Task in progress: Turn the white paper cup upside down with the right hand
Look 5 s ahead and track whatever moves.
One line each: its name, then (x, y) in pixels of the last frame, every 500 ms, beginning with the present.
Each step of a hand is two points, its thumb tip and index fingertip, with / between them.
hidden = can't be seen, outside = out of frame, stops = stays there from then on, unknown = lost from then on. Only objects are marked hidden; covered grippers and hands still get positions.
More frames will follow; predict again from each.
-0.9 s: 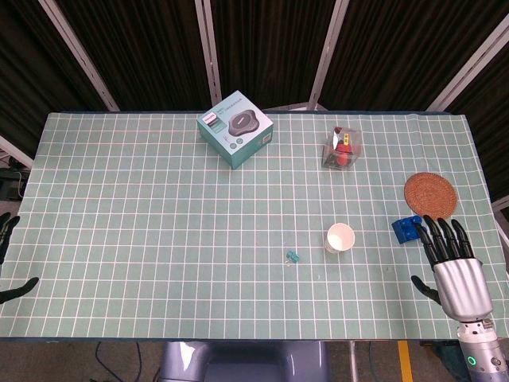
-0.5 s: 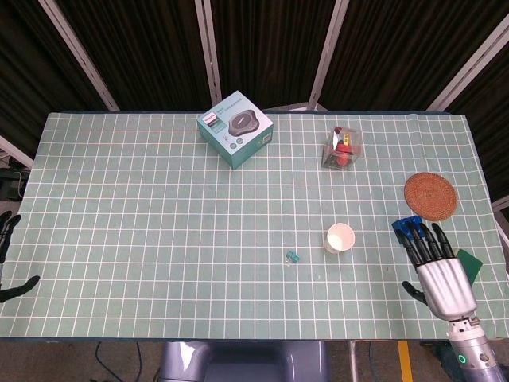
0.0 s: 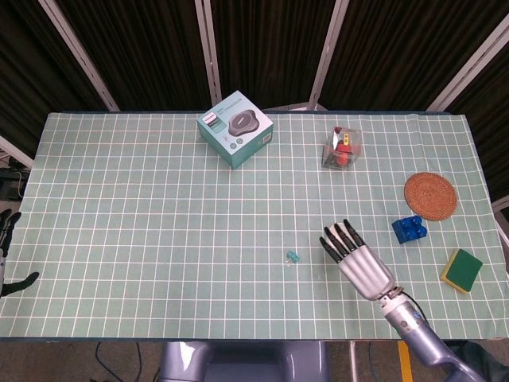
white paper cup: (339, 238) (339, 238) (344, 237) (345, 237) (328, 238) (312, 236) (318, 237) (322, 239) (326, 239) stops
right robot hand: (350, 267)/(321, 238) (334, 255)/(297, 236) (359, 252)/(315, 232) (355, 247)/(318, 229) (334, 250)/(308, 223) (317, 246)/(302, 213) (321, 248)/(301, 212) (324, 252)/(293, 219) (325, 253)/(294, 231) (332, 250)/(301, 232) (330, 250)/(305, 233)

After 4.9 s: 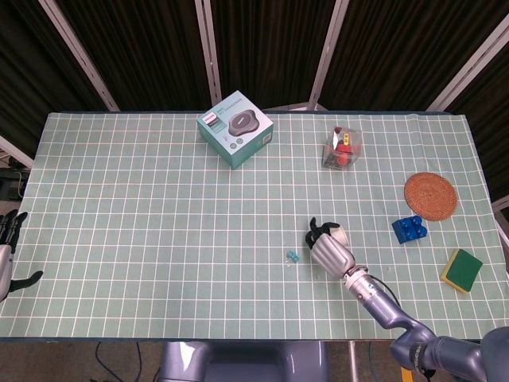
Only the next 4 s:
white paper cup: (332, 238) (309, 241) (288, 246) (282, 246) (286, 248) (291, 251) (292, 256) stops
right robot hand: (334, 249)/(308, 235) (313, 252)/(294, 227) (290, 259)/(275, 229) (282, 259)/(269, 229) (285, 262)/(271, 230) (291, 268)/(275, 233) (302, 278)/(283, 242) (313, 279)/(297, 239) (357, 269)/(348, 223)

